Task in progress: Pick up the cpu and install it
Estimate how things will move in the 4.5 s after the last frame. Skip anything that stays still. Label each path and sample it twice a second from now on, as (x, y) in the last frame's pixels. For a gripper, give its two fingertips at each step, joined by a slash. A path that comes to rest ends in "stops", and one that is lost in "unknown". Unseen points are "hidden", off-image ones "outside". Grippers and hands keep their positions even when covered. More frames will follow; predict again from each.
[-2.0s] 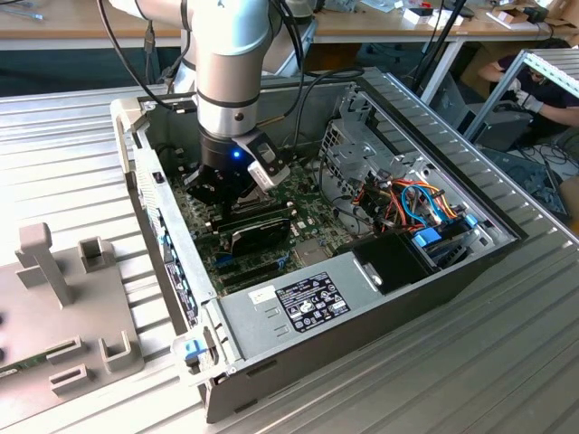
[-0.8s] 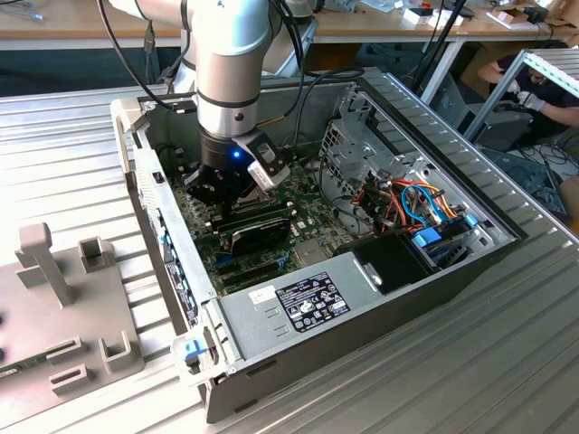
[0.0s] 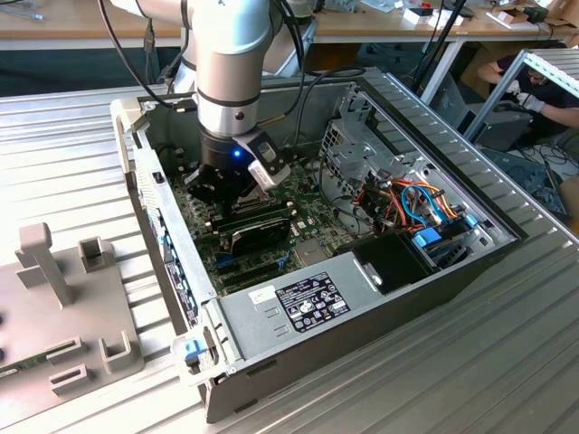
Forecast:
gripper: (227, 211)/(226, 212) (227, 209)/(227, 209) (227, 206)/(227, 206) (229, 205)/(228, 205) (235, 203)/(235, 204) (243, 202)/(242, 202) (245, 200)/(244, 200) (246, 184)/(246, 184) (250, 181)/(250, 182) (251, 176)/(251, 176)

